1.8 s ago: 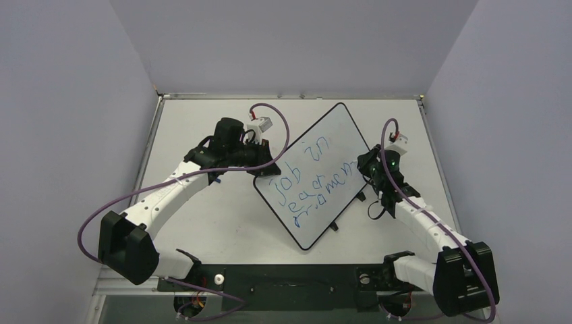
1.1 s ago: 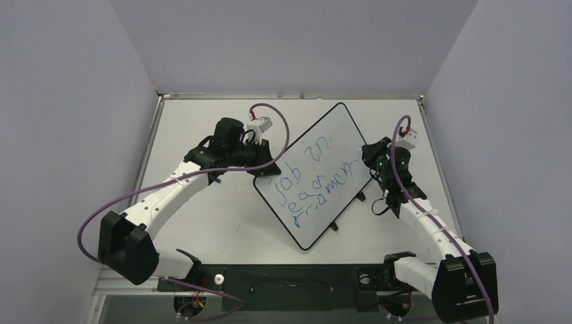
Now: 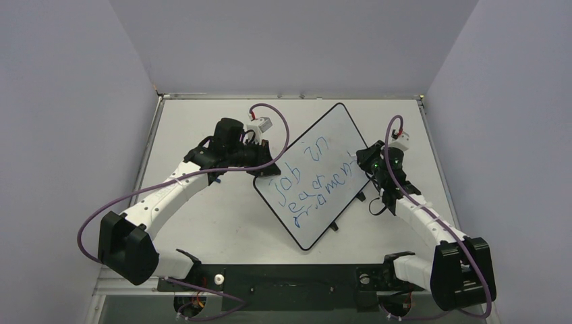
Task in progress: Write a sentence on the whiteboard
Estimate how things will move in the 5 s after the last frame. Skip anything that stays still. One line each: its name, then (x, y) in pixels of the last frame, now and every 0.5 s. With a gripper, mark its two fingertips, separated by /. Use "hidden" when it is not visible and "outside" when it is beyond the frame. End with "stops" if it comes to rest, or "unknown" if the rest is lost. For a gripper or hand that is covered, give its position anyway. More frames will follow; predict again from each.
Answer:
white marker pen: (363, 158) (366, 166) (369, 165) (370, 158) (376, 157) stops
robot's left gripper: (277, 171)/(279, 172) (277, 171)/(279, 172) (277, 171)/(279, 172) (277, 171)/(279, 172) (277, 171)/(279, 172) (274, 175)/(276, 176) (269, 179)/(274, 180) (264, 180)/(274, 183) (261, 178)/(274, 183) (239, 164)/(255, 165) (197, 172)/(212, 162)
robot's right gripper: (358, 152)/(360, 153) (362, 163)/(364, 165) (367, 167)/(369, 169) (368, 150)/(370, 152) (375, 149)/(377, 150) stops

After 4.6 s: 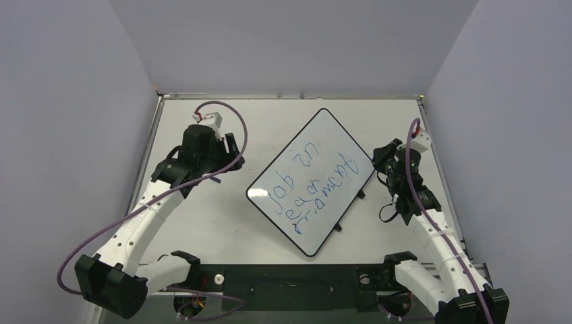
white marker pen: (379, 158) (379, 159) (380, 159) (380, 159) (380, 159) (380, 159) (379, 159) (377, 158) (372, 155) (354, 152) (325, 151)
blue marker cap: (215, 180) (215, 180) (215, 180) hidden hidden hidden hidden hidden (215, 166) (221, 160) (241, 162)
robot's left gripper: (225, 162)/(243, 159) (194, 177)/(208, 165) (200, 187)/(211, 175) (210, 191)/(219, 181) (213, 188)/(220, 179) (204, 187)/(212, 180) (205, 181)/(212, 177) (207, 181)/(210, 179) (213, 178)/(215, 177) (215, 157)/(217, 157) (241, 161)/(243, 161)
robot's right gripper: (377, 150)/(379, 151) (377, 150)/(379, 151) (378, 150)/(380, 151) (378, 150)/(380, 151) (378, 149)/(381, 151) (378, 149)/(380, 151) (377, 150)/(379, 151) (377, 150)/(379, 151) (373, 149)/(375, 150) (347, 150)/(349, 151) (317, 146)/(319, 146)

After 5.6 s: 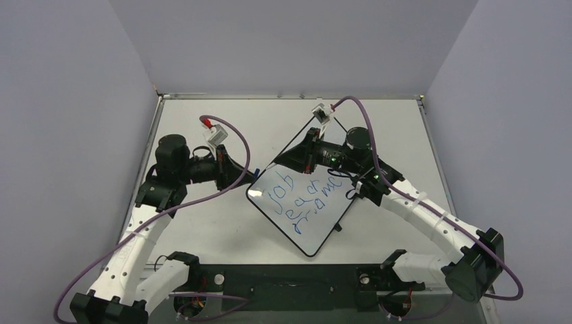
white marker pen: (282, 158) (278, 158) (278, 159) (278, 160) (278, 160) (277, 161) (275, 164) (269, 168) (260, 173) (253, 174) (250, 175)
blue marker cap: (256, 173) (259, 176) (259, 177) (259, 178) (259, 178) (259, 179) (259, 181) (259, 185) (256, 196) (256, 196) (251, 195)
robot's left gripper: (255, 175)/(255, 177) (256, 179)/(257, 181) (257, 180)/(257, 182) (257, 181)/(257, 182) (257, 181)/(258, 182) (257, 181)/(258, 183) (258, 183)/(259, 184) (258, 186)/(259, 188) (256, 195)/(257, 196) (256, 195)/(257, 196) (245, 185)/(246, 186)
robot's right gripper: (276, 158)/(277, 157) (268, 162)/(268, 160) (268, 163)/(269, 161) (269, 161)/(270, 160) (269, 163)/(270, 162) (269, 165)/(270, 164) (267, 168)/(268, 167) (262, 173)/(263, 172) (252, 180)/(253, 179) (245, 185)/(246, 184) (243, 183)/(245, 182)

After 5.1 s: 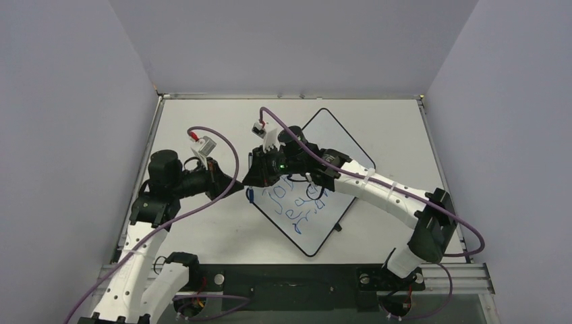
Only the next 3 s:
white marker pen: (250, 175) (253, 198) (310, 195) (377, 198) (389, 202) (391, 206) (392, 208)
blue marker cap: (250, 195) (256, 219) hidden hidden hidden hidden (389, 223)
robot's left gripper: (242, 183)/(243, 183) (231, 161)/(233, 163) (216, 154)/(227, 159) (212, 154)/(224, 158) (209, 155)/(221, 159) stops
robot's right gripper: (243, 185)/(245, 183) (247, 207)/(249, 206) (306, 153)/(309, 153) (376, 189)/(379, 190) (380, 198)/(393, 205) (377, 173)/(401, 186) (361, 146)/(388, 152)

